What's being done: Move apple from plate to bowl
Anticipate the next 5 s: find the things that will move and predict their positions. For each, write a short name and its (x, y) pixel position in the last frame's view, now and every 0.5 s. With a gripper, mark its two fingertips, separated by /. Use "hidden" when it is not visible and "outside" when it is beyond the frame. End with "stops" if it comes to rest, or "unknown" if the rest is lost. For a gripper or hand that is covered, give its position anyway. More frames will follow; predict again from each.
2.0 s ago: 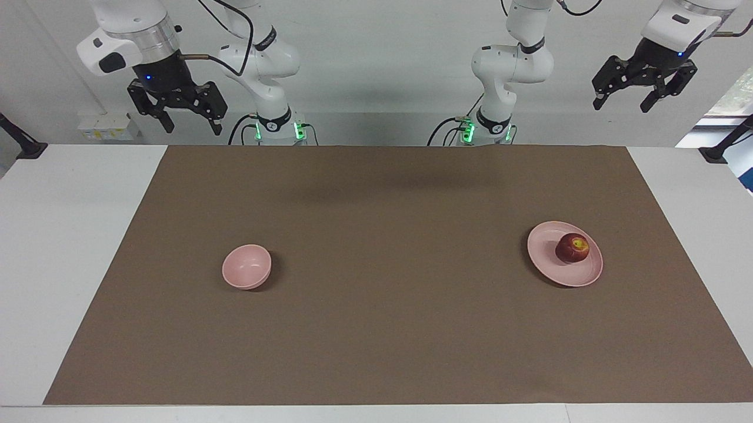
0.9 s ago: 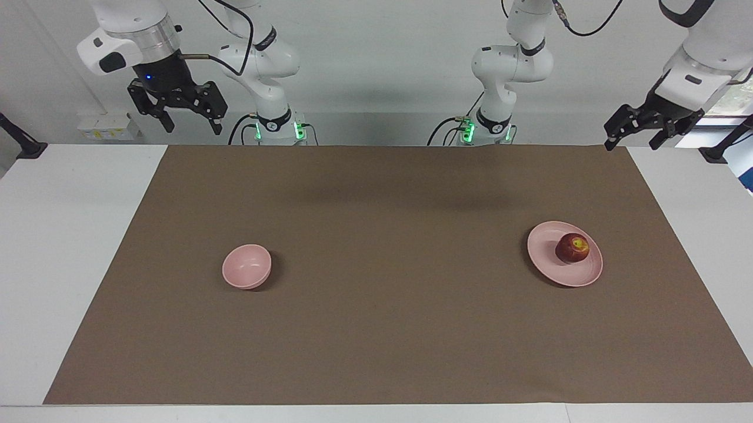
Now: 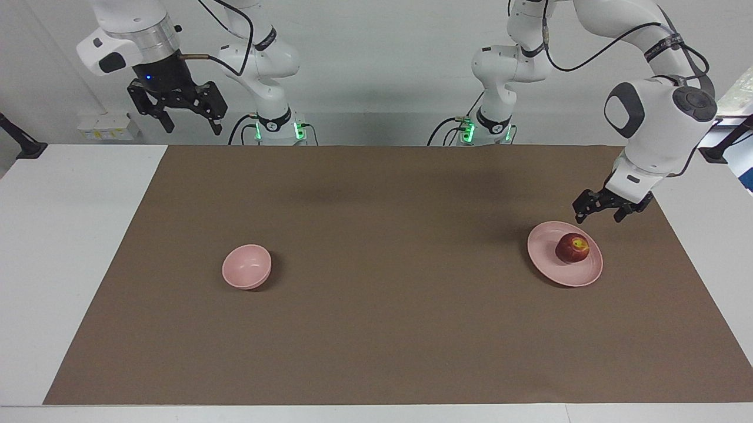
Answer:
red apple: (572, 248) (572, 248) (572, 248) (574, 247) (582, 244) (563, 240) (517, 238) (480, 234) (460, 227) (438, 211) (420, 195)
robot's left gripper: (581, 221)/(617, 220) (569, 241)/(603, 240) (560, 251)/(592, 249) (559, 253)/(585, 251) (570, 248)/(596, 243) (549, 243)/(577, 240) (500, 239)/(528, 238) (464, 234)/(490, 235) (449, 232)/(470, 224) (430, 219)/(443, 205) (420, 205)/(427, 188)
robot's right gripper: (173, 129)/(217, 131) (173, 129)/(217, 131) (173, 129)/(217, 131) (173, 129)/(217, 131) (167, 129)/(212, 131) (166, 129)/(210, 131) (181, 132)/(223, 130) (208, 140)/(248, 133) (242, 153)/(279, 141) (282, 160)/(312, 142) (318, 167)/(344, 143)

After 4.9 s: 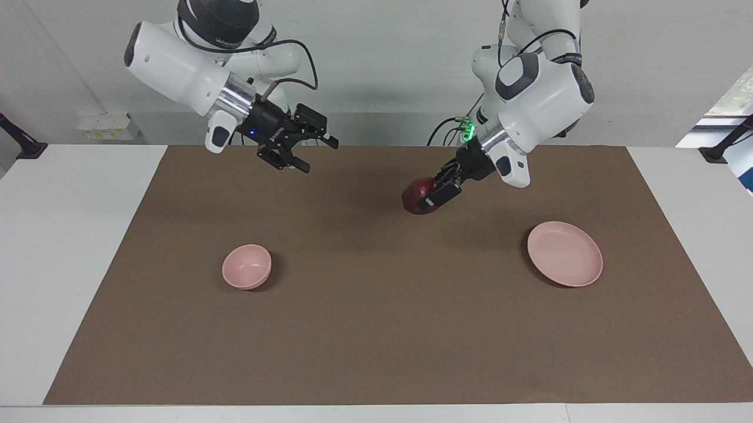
red apple: (421, 196) (413, 187) (398, 174) (393, 168) (392, 165) (395, 163) (395, 162) (395, 162) (394, 162) (377, 172) (333, 193)
robot's left gripper: (420, 207)/(427, 190) (414, 200)/(418, 179) (400, 187)/(403, 166) (395, 181)/(399, 161) (392, 176)/(396, 157) (398, 174)/(403, 156) (398, 173)/(404, 156) (397, 172)/(403, 155) (391, 167)/(400, 147) (395, 170)/(404, 151) (440, 197)/(447, 176)
robot's right gripper: (310, 168)/(336, 145) (344, 172)/(370, 145) (368, 187)/(393, 163) (372, 179)/(397, 153) (377, 174)/(403, 149) (384, 172)/(413, 151) (386, 172)/(413, 151) (384, 170)/(412, 150) (381, 171)/(409, 151) (378, 174)/(406, 154) (324, 198)/(352, 186)

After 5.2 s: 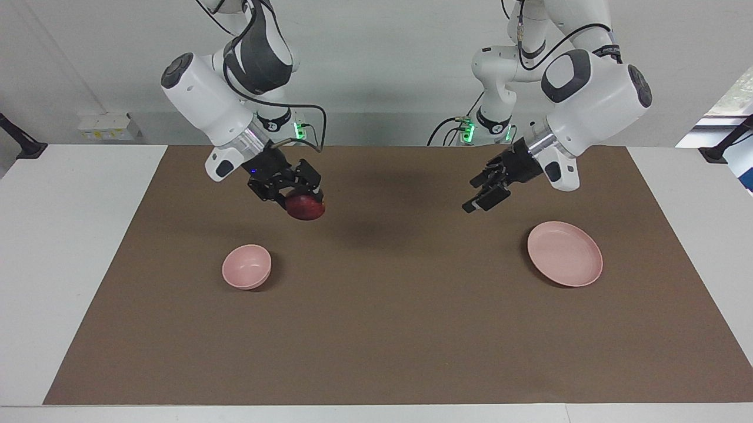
red apple: (305, 204) (264, 224) (245, 244) (240, 254) (241, 262) stops
robot's left gripper: (467, 210)/(474, 187) (512, 221)/(522, 199) (541, 222)/(562, 209) (560, 207)/(595, 203) (569, 157)/(610, 156) (583, 153)/(623, 151) (578, 153)/(619, 152) (596, 155)/(637, 154) (597, 155)/(638, 154) (597, 147)/(639, 148) (598, 145)/(640, 146)
robot's right gripper: (290, 207)/(320, 200) (244, 224)/(276, 224) (230, 244)/(263, 246) (226, 252)/(259, 255) (223, 259)/(253, 263) (221, 259)/(254, 264) (215, 251)/(251, 256) (194, 184)/(235, 189) (181, 139)/(223, 146) (177, 137)/(218, 144) (170, 137)/(211, 144)

